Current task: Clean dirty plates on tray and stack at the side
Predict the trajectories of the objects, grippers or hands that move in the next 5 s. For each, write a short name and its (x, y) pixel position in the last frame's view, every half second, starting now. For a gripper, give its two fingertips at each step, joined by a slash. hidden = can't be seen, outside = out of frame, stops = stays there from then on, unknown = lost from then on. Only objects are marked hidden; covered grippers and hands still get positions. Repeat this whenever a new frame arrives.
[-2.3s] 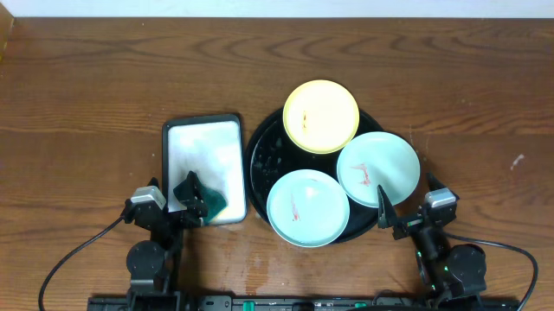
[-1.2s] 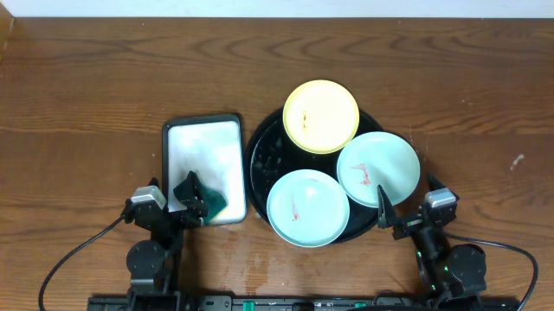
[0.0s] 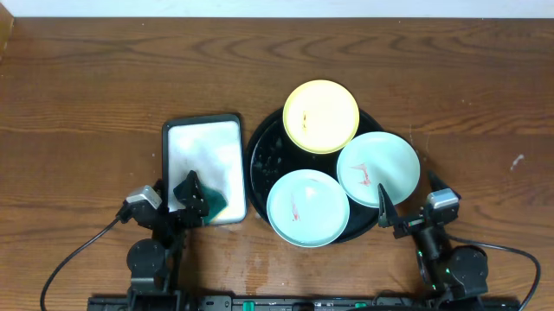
light green plate: (308, 208) (308, 208) (308, 208) (308, 208) (308, 208) (306, 204) (302, 197) (299, 192) stops
robot's left gripper: (164, 180)/(193, 173) (179, 176)/(207, 174) (169, 175)/(204, 164) (186, 195)/(221, 184) (188, 201)/(222, 192) (187, 200)/(221, 192) (178, 200)/(213, 191) (166, 198)/(202, 189) (178, 205)/(206, 194) (203, 198)/(205, 197) (198, 182)/(200, 181)
robot's right gripper: (380, 184)/(425, 171) (378, 189)/(422, 174) (391, 171)/(440, 159) (351, 165)/(384, 162) (344, 212)/(364, 214) (340, 211)/(340, 211) (346, 177)/(346, 177) (326, 193)/(343, 193) (325, 185)/(345, 181) stops

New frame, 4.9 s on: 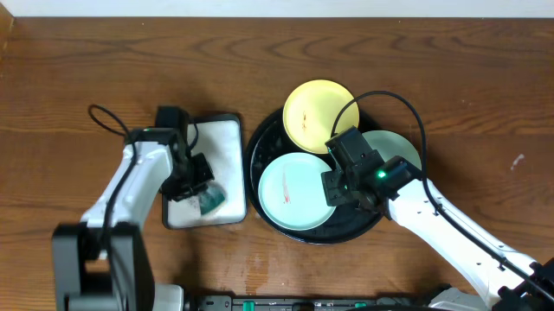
green and yellow sponge: (206, 195) (213, 187) (254, 181) (284, 180) (272, 189) (278, 194) (294, 196) (287, 195) (282, 194) (302, 196) (272, 188)
robot's left gripper: (200, 188)/(202, 187) (200, 180)/(202, 179) (251, 177)/(254, 177) (300, 184)/(302, 183) (274, 191)/(276, 190) (272, 181)/(274, 180) (306, 188)/(309, 187) (263, 191)/(265, 190) (281, 185)/(283, 184) (301, 189)/(304, 189) (260, 196)/(262, 195)
robot's right gripper: (326, 187)/(347, 183) (328, 192)/(346, 191) (331, 195)/(331, 195) stops

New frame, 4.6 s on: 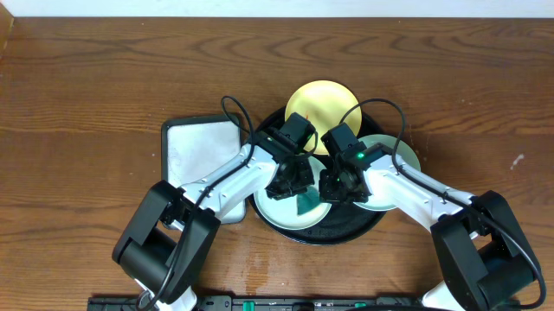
light green plate: (293, 191) (293, 191) (293, 192) (289, 179) (281, 159) (241, 154) (204, 150) (200, 138) (196, 135) (198, 132) (202, 130)
green and yellow sponge: (306, 196) (264, 186) (223, 176) (204, 175) (202, 179) stops
robot's left gripper: (298, 190)/(300, 189) (256, 193)/(259, 193) (224, 165)/(227, 164) (192, 177)/(198, 176) (178, 166)/(213, 155) (160, 182)/(197, 171) stops
robot's right gripper: (331, 197)/(331, 197) (331, 198)/(331, 198) (331, 197)/(331, 197) (332, 196)/(332, 196) (329, 164)/(329, 164) (274, 125)/(274, 125) (235, 125)/(235, 125) (237, 108)/(237, 108) (229, 111)/(229, 111) stops

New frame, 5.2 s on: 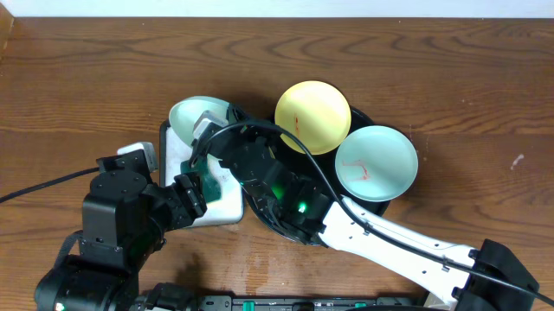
light green plate: (203, 129) (210, 126) (216, 129) (222, 129) (234, 130) (224, 130) (225, 139) (222, 131) (298, 125) (400, 121) (481, 146)
robot's right gripper: (234, 107)/(234, 107) (241, 106)/(241, 106) (249, 106)/(249, 106) (252, 103)/(252, 103) (266, 108)/(266, 108) (257, 107)/(257, 107) (250, 110)/(250, 110) (251, 105)/(251, 105) (289, 127)/(289, 127) (458, 135)/(458, 135) (513, 172)/(513, 172)

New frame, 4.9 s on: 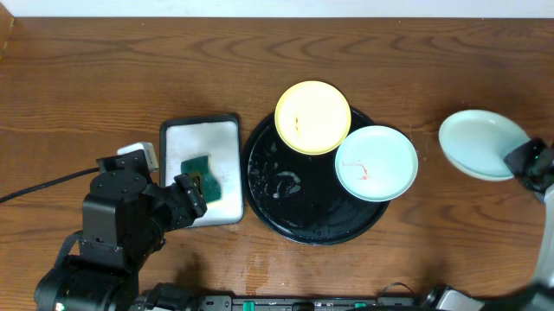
light green plate: (485, 144) (464, 153) stops
light green plate: (377, 163) (377, 163) (377, 163) (377, 163) (378, 165) (379, 167) (379, 168) (377, 166) (345, 180) (317, 191) (313, 193)
robot's right gripper: (525, 169)/(525, 169) (503, 170)/(503, 170) (501, 148)/(517, 163) (417, 166)/(435, 173) (413, 168)/(413, 168) (388, 173)/(388, 173) (390, 151)/(408, 153) (412, 161)/(413, 161) (396, 172)/(396, 172) (350, 191)/(353, 191) (345, 180)/(358, 177)

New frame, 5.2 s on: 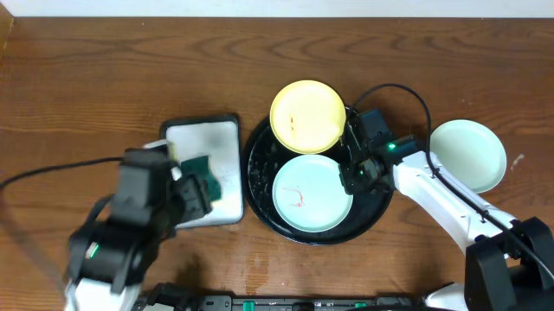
green and yellow sponge: (201, 181) (204, 187) (206, 188) (203, 167) (258, 175) (296, 194) (298, 203) (283, 197) (290, 193) (306, 192) (318, 202)
yellow plate: (308, 117) (308, 117) (308, 117) (308, 117) (308, 117) (309, 116) (315, 116) (323, 116) stops
robot's left gripper: (173, 192)/(204, 183) (188, 189)/(214, 182) (205, 186)/(207, 186) (202, 166)/(204, 165) (259, 174)/(261, 174) (302, 190)/(305, 190) (302, 203)/(304, 203) (272, 192)/(274, 192) (272, 187)/(275, 187) (308, 190)/(310, 190) (314, 203)/(317, 203)
robot's right gripper: (344, 182)/(356, 180) (344, 183)/(355, 181) (345, 184)/(355, 182) (348, 183)/(355, 182) (349, 186)/(349, 186) (347, 187)/(347, 187) (347, 190)/(347, 190) stops

